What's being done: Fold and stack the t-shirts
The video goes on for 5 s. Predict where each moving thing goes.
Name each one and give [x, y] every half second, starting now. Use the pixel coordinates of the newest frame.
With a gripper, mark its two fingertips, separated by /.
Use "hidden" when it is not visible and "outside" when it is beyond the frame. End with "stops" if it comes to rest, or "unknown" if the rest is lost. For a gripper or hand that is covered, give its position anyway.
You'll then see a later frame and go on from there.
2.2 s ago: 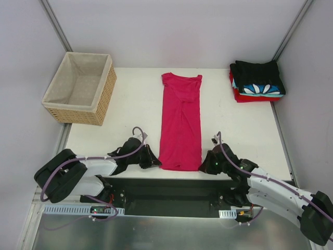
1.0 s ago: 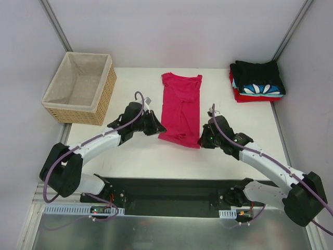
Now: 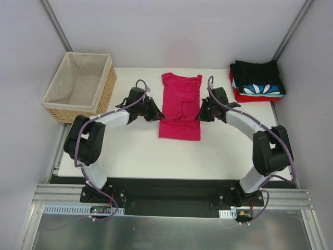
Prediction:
robot's left gripper: [165, 117]/[165, 117] [170, 109]/[170, 109] [168, 111]/[169, 110] [162, 93]/[171, 86] [165, 127]/[173, 122] [170, 131]/[176, 126] [171, 132]/[176, 128] [168, 136]/[172, 131] [169, 127]/[173, 124] [171, 129]/[175, 124] [169, 131]/[174, 127]
robot's right gripper: [197, 118]/[197, 118] [197, 114]/[197, 114] [196, 114]/[200, 116] [195, 97]/[210, 101] [191, 118]/[207, 121] [194, 118]/[209, 120] [187, 110]/[202, 113] [173, 115]/[186, 118] [172, 113]/[185, 117] stops

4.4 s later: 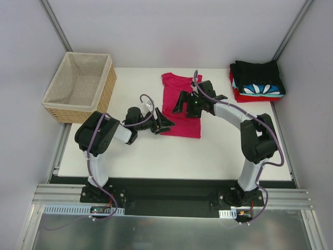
robot's right gripper: [173, 112]/[186, 116] [173, 112]/[185, 116] [169, 112]/[180, 117] [167, 115]/[179, 121] [166, 115]/[177, 120] [165, 101]/[176, 107] [178, 99]/[188, 105] [187, 106]/[200, 110] [181, 120]/[194, 124] [175, 112]/[187, 116] [181, 107]/[193, 112]

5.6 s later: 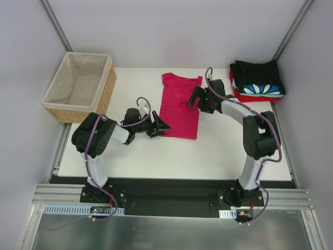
robot's left gripper: [165, 132]/[171, 127] [167, 128]/[175, 126] [152, 147]/[161, 142] [153, 140]/[161, 134] [152, 135]/[158, 130] [152, 135]/[158, 130] [153, 135]/[158, 130] [153, 135]/[158, 130] [153, 135]/[158, 131] [154, 135]/[158, 131] [157, 134]/[160, 131]
robot's right gripper: [187, 105]/[201, 109] [192, 129]/[208, 130] [197, 140]/[214, 141] [192, 143]/[207, 144] [189, 131]/[202, 136] [187, 132]/[196, 139] [189, 136]/[196, 143] [188, 132]/[194, 137] [193, 137]/[194, 138] stops

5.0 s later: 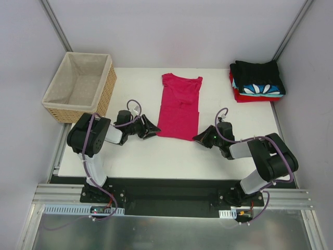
magenta t-shirt: [180, 107] [180, 107] [179, 110] [179, 122] [180, 132] [180, 133] [180, 125] [181, 122] [180, 119] [179, 113] [179, 107]
robot's left gripper: [157, 134]/[160, 131] [159, 134]/[159, 134] [159, 136]/[159, 136] [166, 153]/[166, 153] [159, 165]/[159, 165] [156, 163]/[156, 163] [155, 142]/[155, 142] [159, 127]/[159, 127] [160, 109]/[160, 109] [160, 102]/[160, 102] [160, 97]/[160, 97]
robot's right gripper: [194, 138]/[194, 138] [194, 138]/[194, 138] [195, 140]/[195, 140] [194, 155]/[194, 155] [202, 168]/[202, 168] [204, 164]/[204, 164] [203, 148]/[203, 148] [205, 129]/[205, 129] [203, 113]/[203, 113] [200, 103]/[200, 103] [201, 99]/[201, 99]

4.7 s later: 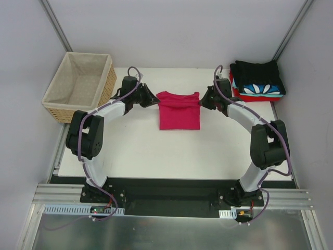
magenta t-shirt: [179, 111] [180, 104] [180, 103] [179, 104] [178, 102] [179, 98] [179, 98] [179, 98] [179, 101] [179, 114] [178, 136]
robot's left gripper: [160, 100]/[160, 100] [159, 93]/[160, 93] [159, 89]/[159, 89] [162, 92]/[162, 92] [161, 87]/[161, 87] [157, 88]/[163, 82] [158, 79]/[167, 71] [177, 90]/[185, 82] [174, 105]/[182, 97] [173, 119]/[180, 112] [170, 144]/[179, 139]
robot's right gripper: [200, 103]/[200, 103] [202, 94]/[202, 94] [203, 89]/[203, 89] [198, 97]/[198, 97] [197, 90]/[197, 90] [190, 84]/[202, 90] [192, 79]/[205, 85] [195, 82]/[209, 87] [195, 84]/[209, 88] [185, 89]/[198, 95] [184, 105]/[198, 110]

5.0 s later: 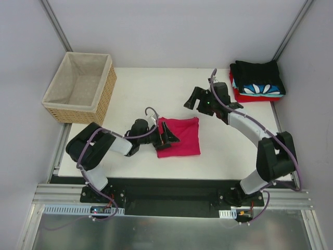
magenta t-shirt: [178, 137] [178, 145] [178, 146] [178, 145] [178, 145] [179, 143] [179, 142] stops
robot's left gripper: [171, 146]/[179, 141] [171, 152]/[180, 149] [172, 151]/[182, 148] [181, 132]/[188, 132] [164, 134]/[173, 134] [164, 137]/[174, 136] [166, 134]/[177, 133] [164, 127]/[175, 124] [166, 129]/[175, 125] [167, 122]/[175, 118] [178, 123]/[186, 121]
robot's right gripper: [185, 105]/[198, 109] [179, 120]/[194, 122] [185, 133]/[200, 137] [185, 129]/[200, 134] [174, 130]/[187, 134] [176, 122]/[188, 127] [173, 117]/[184, 121] [181, 108]/[195, 109] [188, 113]/[202, 114] [203, 97]/[221, 99] [234, 79]/[250, 85]

